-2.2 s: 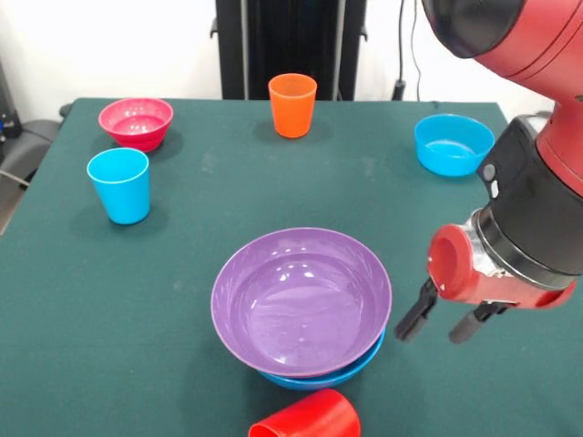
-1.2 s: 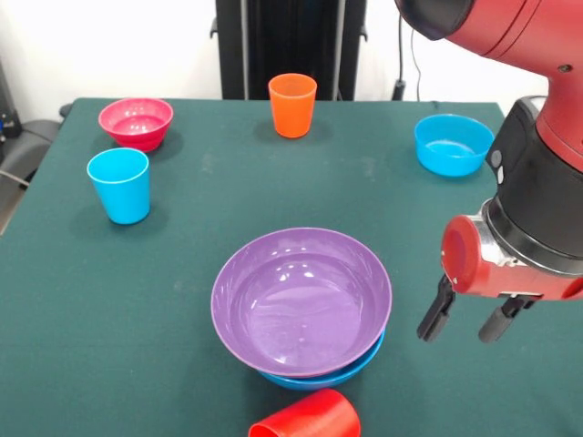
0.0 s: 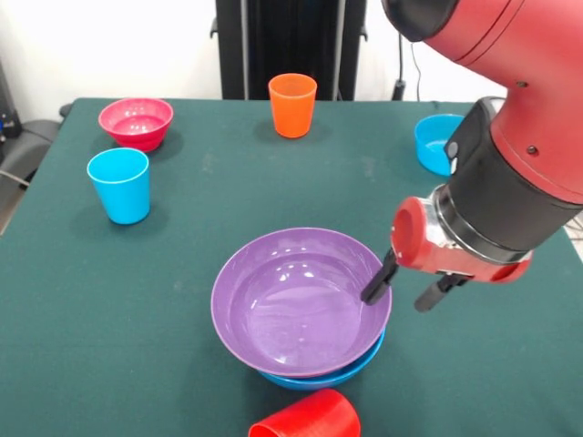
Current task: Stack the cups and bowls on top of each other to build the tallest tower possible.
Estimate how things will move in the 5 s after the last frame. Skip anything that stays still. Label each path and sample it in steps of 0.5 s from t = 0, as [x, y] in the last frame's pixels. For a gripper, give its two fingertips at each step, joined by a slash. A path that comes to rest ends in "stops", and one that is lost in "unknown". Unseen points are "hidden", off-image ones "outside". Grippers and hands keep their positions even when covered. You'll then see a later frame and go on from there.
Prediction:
wide purple bowl: [302, 302] [300, 301] [297, 299] [301, 298] [310, 297] [316, 295] [308, 296] [296, 299] [290, 303] [321, 305] [402, 309]
large blue bowl: [307, 327] [307, 327] [307, 327] [307, 327] [307, 327] [307, 327] [307, 327] [305, 329] [302, 332] [315, 333] [339, 330]
small green bowl: hidden hidden [312, 326] [312, 326] hidden [312, 326] [312, 326] [309, 328] [307, 333] [320, 335] [348, 334]
red cup: [306, 427] [306, 427] [306, 427] [306, 427] [306, 427] [306, 427] [306, 427] [307, 428] [307, 430] [309, 432] [316, 435]
robot gripper: [367, 300]/[421, 308] [349, 289]/[401, 300] [348, 281]/[398, 296] [359, 278]/[407, 295] [364, 279]/[413, 296] [369, 280]/[416, 297] [353, 284]/[402, 301] [329, 297]/[381, 314] [324, 314]/[378, 330] [377, 316]/[431, 333] [440, 309]/[496, 332]

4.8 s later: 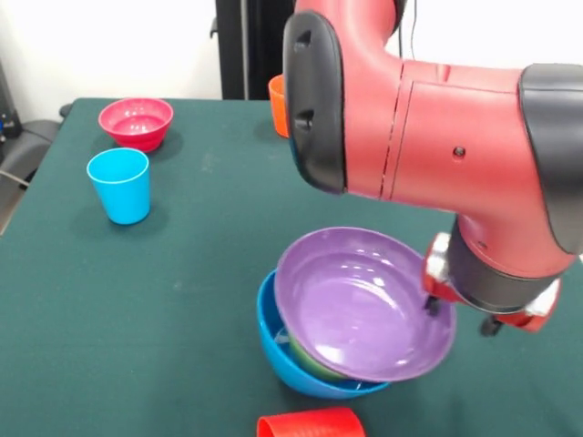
wide purple bowl: [365, 304] [456, 316] [493, 320] stops
large blue bowl: [332, 330] [350, 329] [318, 346] [304, 351] [304, 351] [295, 356] stops
small green bowl: [338, 336] [363, 331] [311, 345] [292, 352] [292, 352] [280, 355] stops
red cup: [311, 435] [324, 435] hidden hidden hidden hidden hidden hidden hidden hidden hidden
robot gripper: [432, 310]/[488, 330] [452, 309]/[507, 335] [427, 319]/[483, 349] [372, 347]/[433, 369] [356, 387]/[418, 401] [380, 397]/[443, 410] [425, 380]/[488, 392] [488, 361]/[556, 374] [513, 361]/[581, 375] [463, 365]/[532, 375] [421, 357]/[486, 372]

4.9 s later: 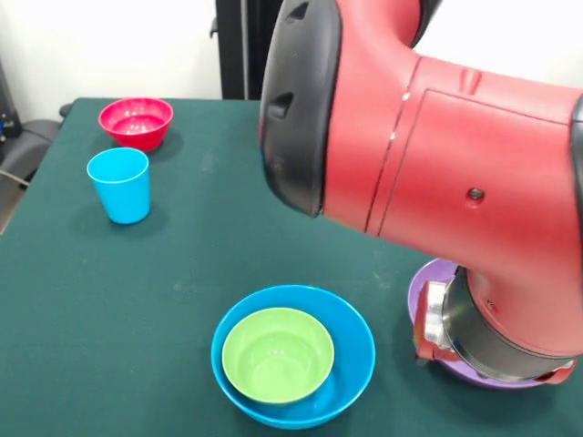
wide purple bowl: [493, 320] [493, 320] [493, 320] [493, 320] [493, 320] [496, 322] [513, 334] [550, 354] [575, 376] [581, 385] [580, 383]
robot gripper: [421, 361]/[486, 375] [424, 343]/[486, 361] [429, 342]/[488, 361] [421, 340]/[476, 359] [405, 341]/[456, 359] [416, 341]/[439, 356] [451, 341]/[448, 355] [487, 349]/[480, 364] [523, 360]/[515, 375] [538, 364]/[529, 380] [521, 361]/[510, 378]

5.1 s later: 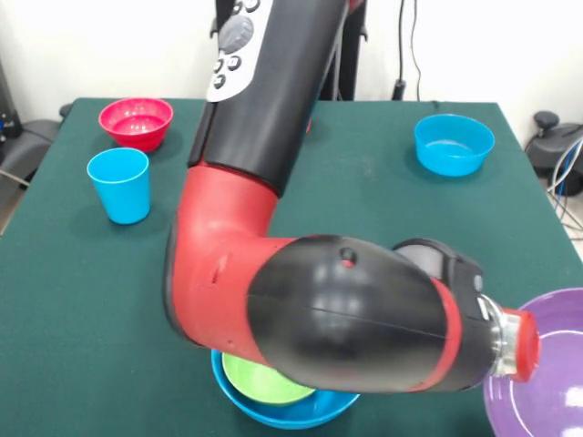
wide purple bowl: [579, 382] [560, 366] [579, 351] [581, 329] [553, 292] [454, 277] [409, 284] [395, 290] [392, 309] [383, 323] [369, 326]
robot gripper: [516, 361]/[506, 377] [489, 355]/[477, 371] [516, 343]/[504, 359] [535, 330]/[521, 344] [481, 307]/[468, 323] [381, 310]/[367, 328] [347, 322]/[333, 341] [335, 329]/[320, 349] [330, 345]/[313, 365] [320, 358]/[302, 377] [307, 361]/[289, 381]

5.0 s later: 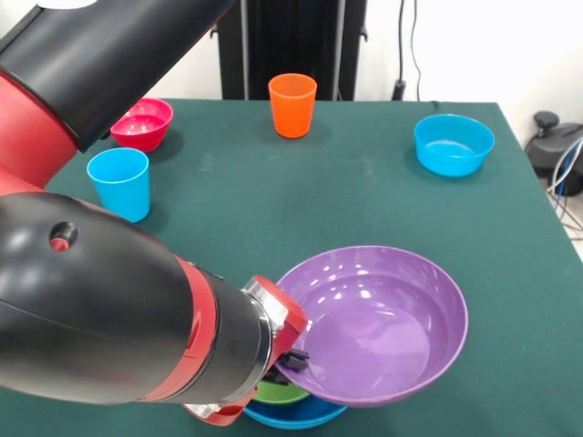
wide purple bowl: [369, 326] [351, 323] [329, 324] [306, 325] [297, 328] [287, 341] [284, 350] [288, 354] [286, 353] [278, 343] [277, 341]
robot gripper: [307, 361]/[289, 381] [293, 364]/[278, 385] [274, 366]/[258, 386] [251, 365]/[236, 384] [241, 368]/[226, 387] [230, 381]/[213, 400] [229, 394]/[213, 412] [229, 392]/[211, 415] [231, 383]/[200, 425] [234, 377]/[194, 430] [234, 376]/[193, 432]

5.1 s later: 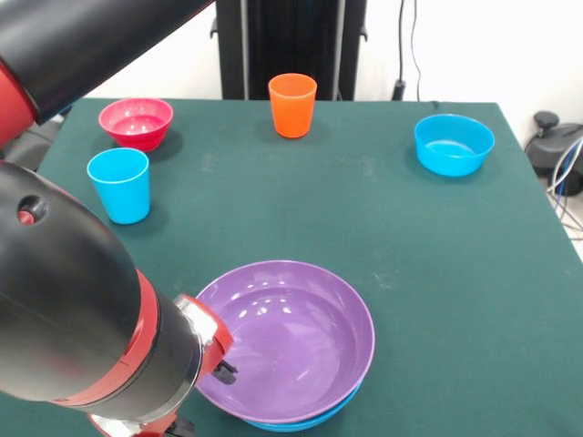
robot gripper: [234, 376]/[193, 432] [217, 373]/[172, 431] [189, 368]/[138, 426] [177, 350]/[123, 406] [173, 318]/[117, 371] [183, 281]/[128, 329] [206, 220]/[153, 260] [240, 155]/[189, 181] [261, 151]/[213, 164] [343, 229]/[290, 236] [300, 261]/[249, 264]

